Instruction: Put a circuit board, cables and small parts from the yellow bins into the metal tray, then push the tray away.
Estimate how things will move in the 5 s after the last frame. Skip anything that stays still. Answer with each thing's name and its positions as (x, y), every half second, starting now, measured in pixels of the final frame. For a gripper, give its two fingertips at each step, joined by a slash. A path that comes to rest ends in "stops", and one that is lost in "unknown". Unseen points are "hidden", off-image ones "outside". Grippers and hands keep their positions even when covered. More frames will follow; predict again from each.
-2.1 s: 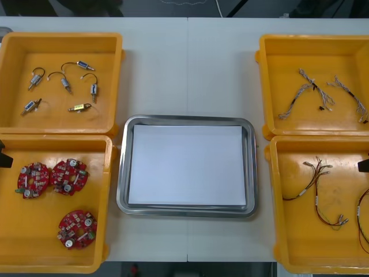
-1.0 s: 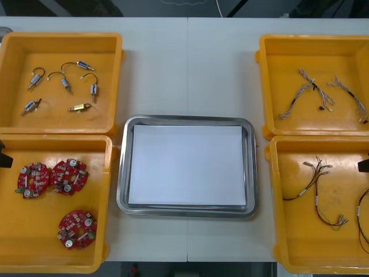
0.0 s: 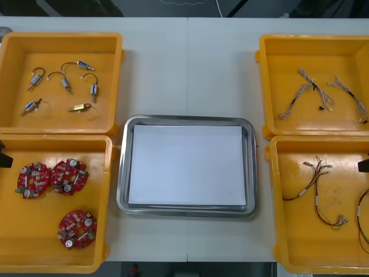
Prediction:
robot's left gripper: (9, 164)/outside (9, 164)/outside (9, 164)/outside (10, 167)/outside (17, 165)/outside (22, 172)/(5, 164) (27, 182)/(17, 168) (37, 192)/(27, 179) (40, 201)/(30, 188) (41, 203)/(32, 190) (41, 201)/(35, 194)
robot's right gripper: (359, 168)/outside (359, 168)/outside (359, 168)/outside (360, 170)/outside outside outside (355, 211)/outside (355, 217)/outside (349, 218)/(368, 223) (353, 218)/(363, 220) (366, 220)/(366, 220)

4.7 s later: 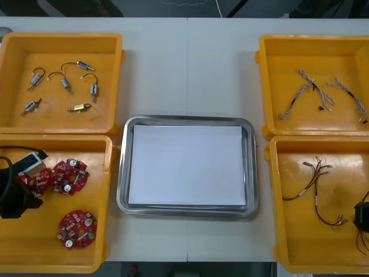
round red circuit board: (33, 180) (33, 181) (22, 172) (28, 162) (69, 158) (119, 163) (145, 169) (150, 175) (151, 179) stops
multicolored cable harness: (364, 220) hidden hidden (367, 154) (356, 156) (350, 157) (349, 158) (348, 158) (345, 158) (343, 158) (324, 158)
robot's left gripper: (41, 203)/(32, 191) (40, 200)/(37, 196) (22, 193)/(19, 188) (24, 185)/(22, 179) (66, 176)/(64, 170) (118, 183)/(116, 176) (148, 188)/(145, 182) (155, 191)/(152, 186) (155, 195)/(153, 189) (157, 202)/(150, 185) (153, 191)/(145, 173)
robot's right gripper: (357, 219)/(357, 219) outside outside outside (354, 161)/(354, 161) (346, 161)/(346, 160) (346, 161)/(346, 160) (346, 161)/(346, 161) (341, 161)/(341, 161) (340, 162)/(340, 162) (326, 161)/(326, 161)

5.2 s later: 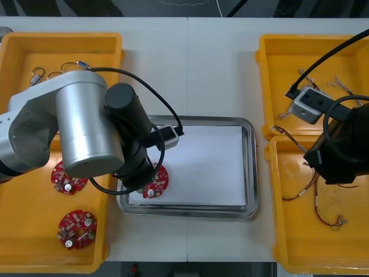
multicolored cable harness: (312, 158) (261, 152) (237, 163) (213, 173) (211, 178) stops
robot's left gripper: (148, 178)/(138, 160) (122, 141)/(108, 125) (95, 111)/(77, 103) (58, 103)/(44, 91) (42, 105)/(28, 93) (38, 105)/(25, 95) (38, 105)/(24, 96) (38, 111)/(26, 99) (37, 113)/(26, 102) (42, 111)/(31, 100) (44, 113)/(32, 102)
robot's right gripper: (307, 158)/(307, 157) (256, 153)/(256, 153) (221, 158)/(221, 158) (211, 175)/(211, 174) (212, 185)/(212, 185) (211, 195)/(213, 176) (213, 178)/(218, 160) (223, 143)/(231, 122) (253, 107)/(265, 87) (308, 88)/(326, 75) (332, 88)/(352, 79)

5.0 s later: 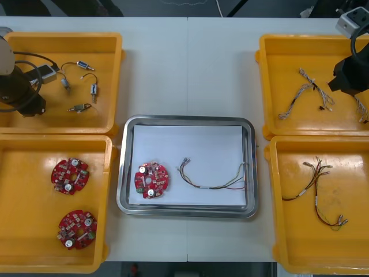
small silver solenoid with wire: hidden hidden (38, 100) (51, 92) (96, 109) hidden (150, 140) stops
robot's left gripper: (44, 113)/(32, 102) (40, 109)/(36, 105) (46, 100)/(42, 96) (60, 91)/(55, 87) (108, 105)/(103, 100) (147, 127)/(142, 123) (154, 137)/(149, 134) (154, 140)/(150, 136) (157, 143)/(144, 132) (144, 128)/(129, 118) (118, 104)/(100, 97)
robot's right gripper: (332, 88)/(352, 79) (342, 92)/(362, 87) (347, 80)/(367, 77) (344, 77)/(364, 76) (343, 73)/(362, 72) (343, 69)/(362, 68) (339, 74)/(357, 73) (330, 84)/(347, 84) (326, 83)/(342, 83) (333, 85)/(334, 85) (331, 81)/(331, 81)

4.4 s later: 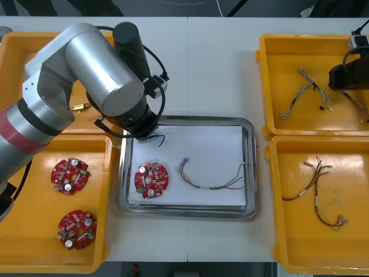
gray twisted cable harness: (352, 99) (351, 98) (349, 98) (348, 97) (345, 95) (342, 94) (340, 93) stops
robot's left gripper: (148, 134)/(134, 122) (123, 108)/(105, 100) (94, 97)/(77, 89) (70, 92)/(53, 85) (56, 89)/(42, 79) (50, 83)/(35, 75) (47, 84)/(31, 76) (45, 84)/(30, 75) (47, 83)/(31, 75) (50, 84)/(35, 77) (50, 83)/(35, 76)
robot's right gripper: (333, 85)/(334, 85) (331, 85)/(331, 85) (335, 79)/(335, 79) (335, 79)/(335, 79) (334, 75)/(334, 75) (327, 74)/(327, 74) (320, 75)/(334, 73) (326, 78)/(343, 72) (348, 79)/(363, 70) (344, 89)/(359, 80) (340, 93)/(354, 84)

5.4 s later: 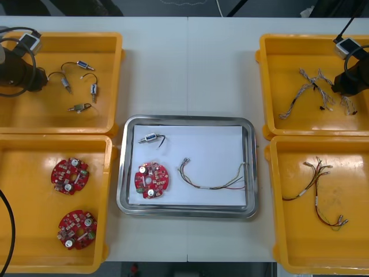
small silver solenoid with wire: (36, 78) (33, 78) hidden hidden hidden hidden (77, 60) (77, 61) (77, 63) stops
gray twisted cable harness: (338, 93) (338, 93) (339, 92) (342, 90) (349, 79) (356, 54) (362, 30) (302, 66) (242, 102) (216, 130) (210, 143)
robot's left gripper: (47, 84)/(32, 77) (37, 84)/(32, 82) (36, 79)/(32, 76) (38, 70)/(33, 68) (43, 69)/(38, 66) (76, 65)/(71, 61) (77, 67)/(72, 64) (77, 68)/(72, 65) (77, 70)/(72, 67) (77, 71)/(71, 68) (76, 73)/(71, 70)
robot's right gripper: (333, 90)/(347, 82) (332, 96)/(346, 88) (332, 96)/(345, 89) (338, 94)/(338, 94) (350, 80)/(350, 79) (364, 69)/(364, 69) outside (313, 49)/(313, 49) (239, 94)/(239, 94) (221, 128)/(221, 128) (213, 139)/(213, 139)

